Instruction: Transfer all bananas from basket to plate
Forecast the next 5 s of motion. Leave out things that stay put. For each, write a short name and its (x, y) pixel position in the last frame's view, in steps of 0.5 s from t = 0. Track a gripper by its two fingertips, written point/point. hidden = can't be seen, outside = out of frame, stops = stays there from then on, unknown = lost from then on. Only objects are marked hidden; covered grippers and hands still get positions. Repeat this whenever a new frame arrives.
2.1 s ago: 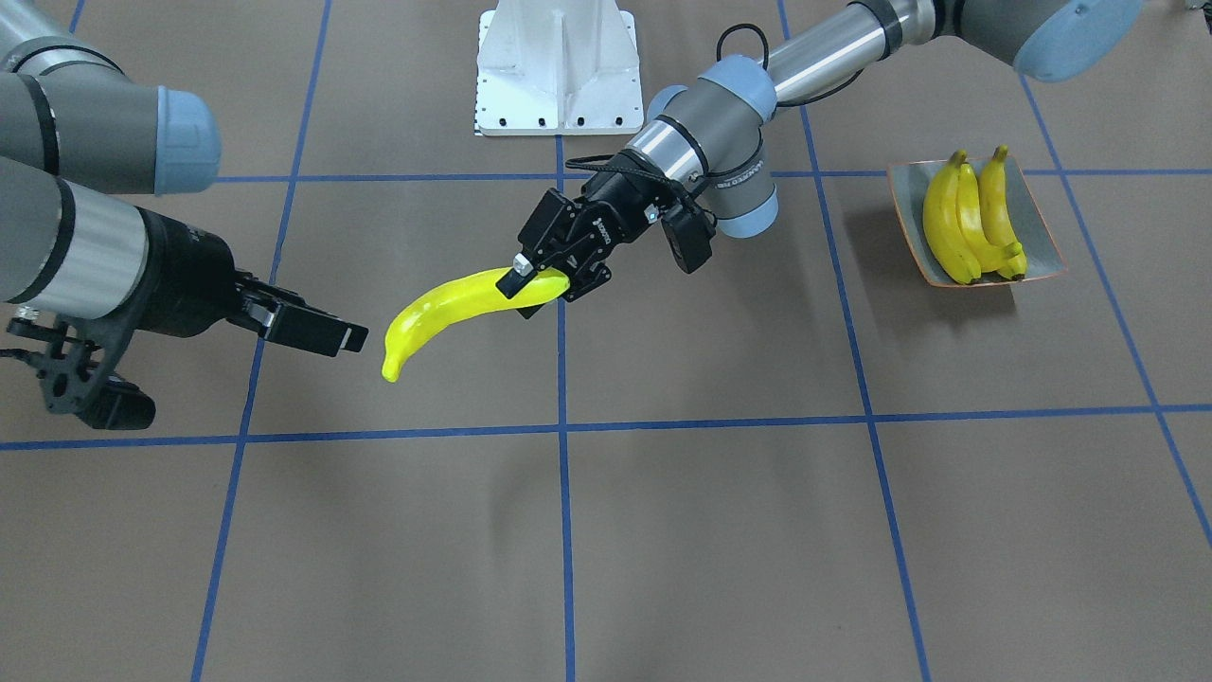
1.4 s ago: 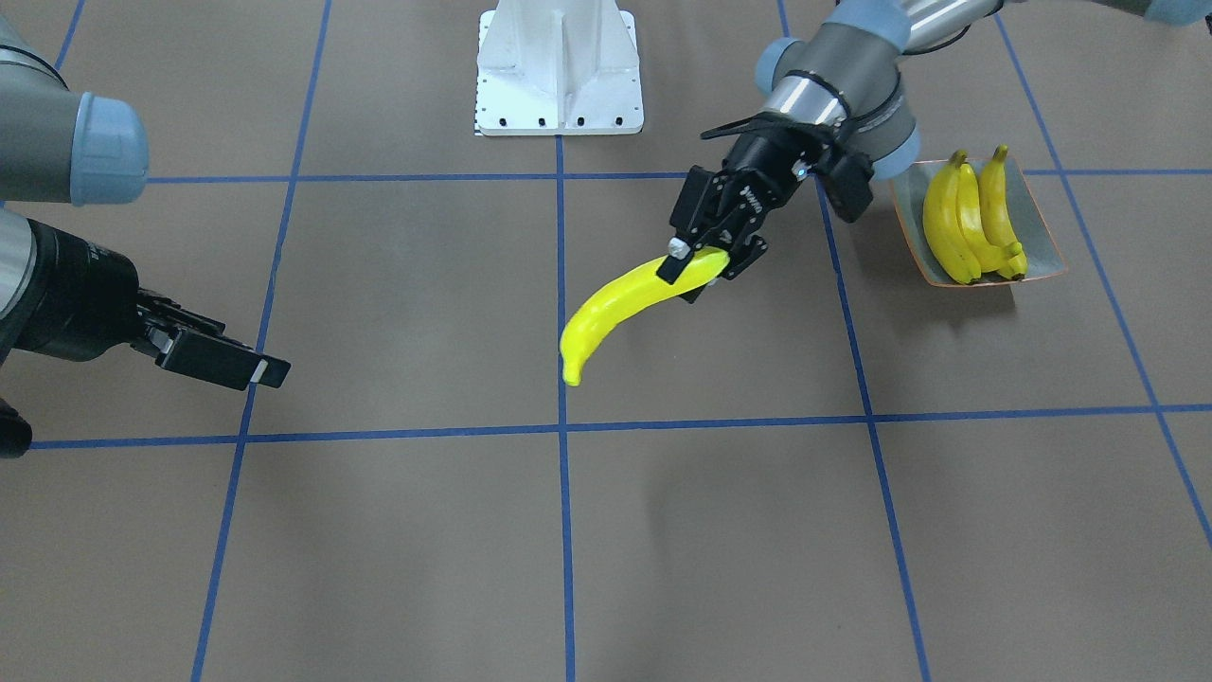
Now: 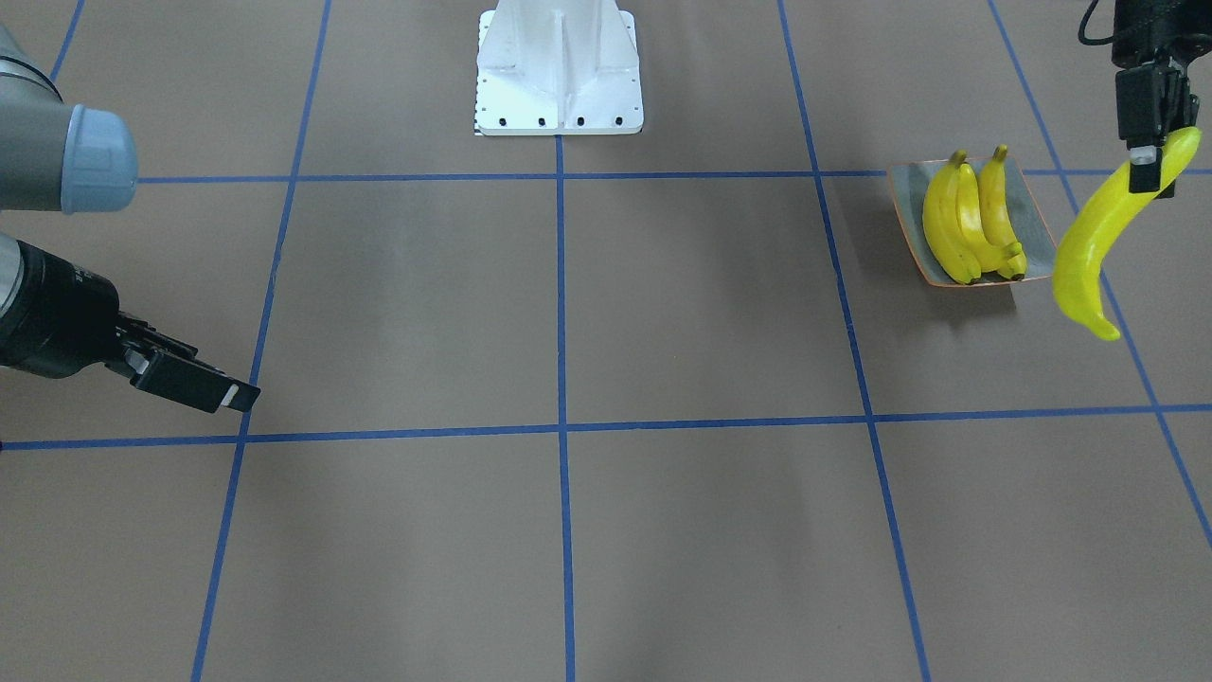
yellow banana: (1106, 224) (1050, 220) (995, 217) (985, 215) (988, 215) (987, 215) (977, 218) (966, 221) (954, 219) (941, 215) (926, 207)
robot's left gripper: (1188, 192)/(1176, 188) (1139, 200)/(1125, 198) (1044, 193)/(1025, 190) (1010, 177)/(987, 173) (1030, 182)/(1006, 179) (1020, 187)/(996, 184) (1013, 194)/(990, 190) (993, 196)/(970, 192) (976, 194)/(954, 189) (975, 194)/(953, 189) (961, 190)/(943, 184)
robot's right gripper: (259, 401)/(200, 365) (272, 401)/(211, 366) (283, 401)/(222, 366) (282, 402)/(221, 367) (281, 402)/(220, 368) (277, 402)/(217, 368) (275, 403)/(215, 370) stops

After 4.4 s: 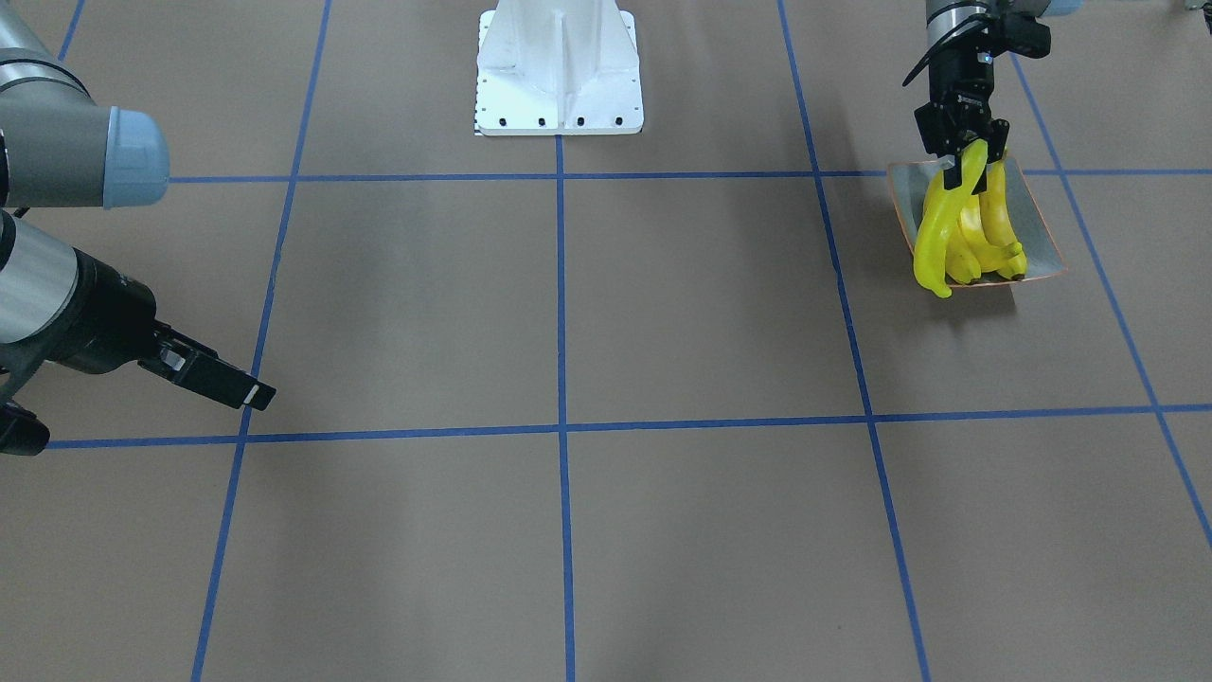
yellow banana: (943, 216) (927, 208) (913, 200) (918, 183) (931, 180) (951, 173) (971, 166) stops
robot's left gripper: (975, 194)/(953, 189) (963, 191)/(944, 186) (946, 181)/(931, 174) (952, 167)/(943, 158) (975, 170)/(971, 162) (966, 160)/(970, 151) (1014, 158)/(1024, 150) (1016, 161)/(1028, 153) (995, 161)/(1007, 153) (1022, 157)/(1036, 151) (1040, 162)/(1055, 158)
robot's right gripper: (269, 402)/(210, 368) (267, 399)/(208, 366) (274, 398)/(214, 366) (284, 400)/(223, 368) (301, 398)/(239, 367) (304, 397)/(242, 367) (307, 397)/(244, 368) (316, 394)/(252, 366) (316, 392)/(253, 364) (322, 390)/(259, 363) (330, 389)/(266, 362)

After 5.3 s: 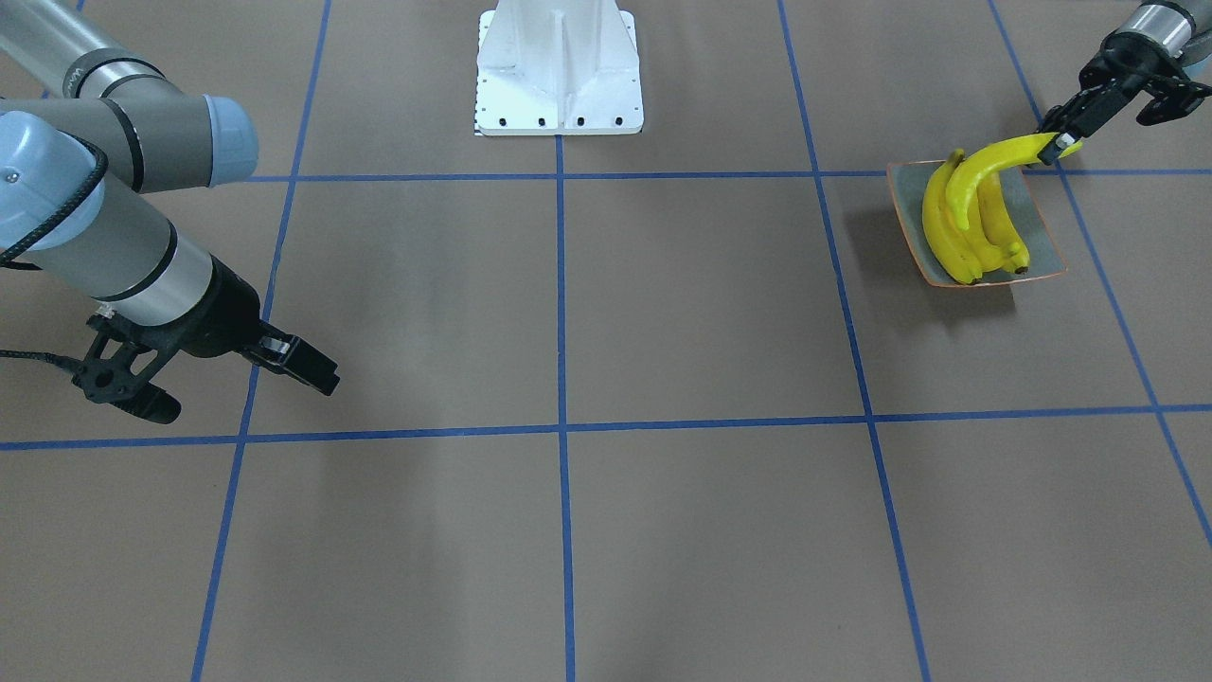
yellow banana: (983, 167) (979, 168) (980, 170) (981, 172) (989, 184) (1000, 202) (1009, 216) stops
robot's left gripper: (1019, 165)/(1034, 162) (1013, 167)/(1028, 163) (1023, 168)/(1039, 165) (1020, 172)/(1036, 169) (1010, 174)/(1030, 169) (1009, 170)/(1041, 162) (1015, 154)/(1053, 143) (1003, 134)/(1043, 119) (914, 129)/(946, 105) (855, 167)/(873, 147) (852, 232)/(864, 220)

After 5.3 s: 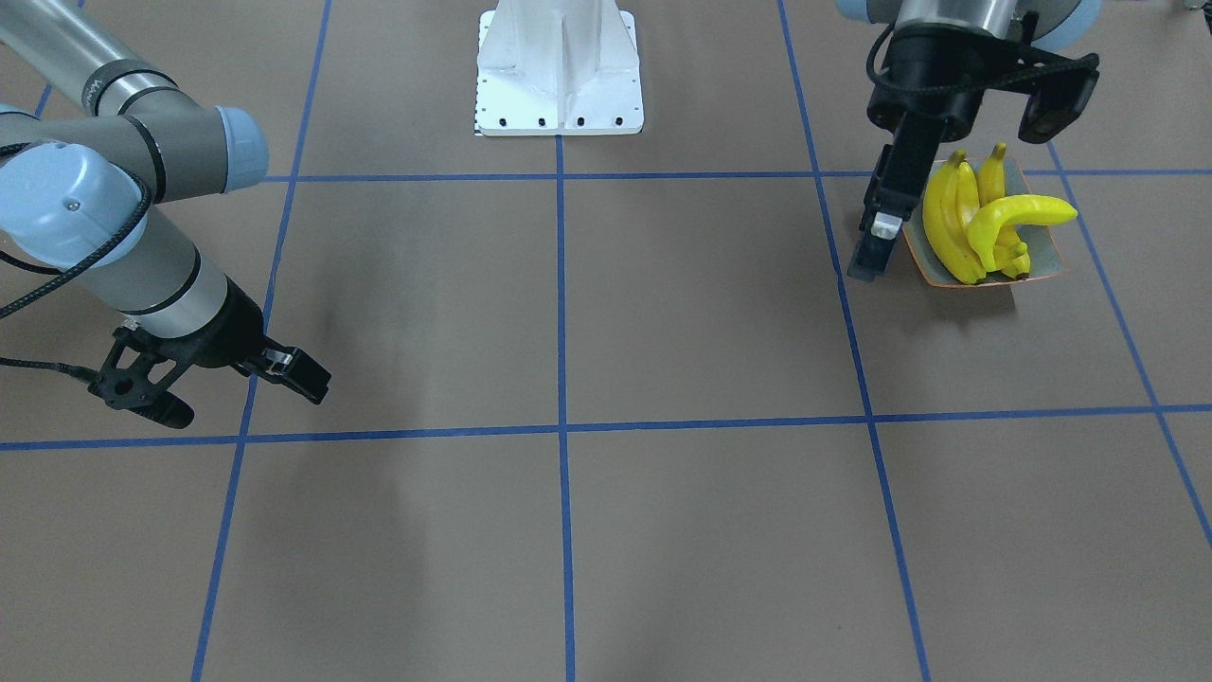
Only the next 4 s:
robot's left gripper: (868, 289)/(877, 282) (1023, 407)/(998, 420) outside/(1155, 468) outside outside outside outside outside outside
robot's right gripper: (318, 400)/(252, 376) (235, 434)/(161, 414) (91, 469)/(7, 454) outside outside outside outside outside outside

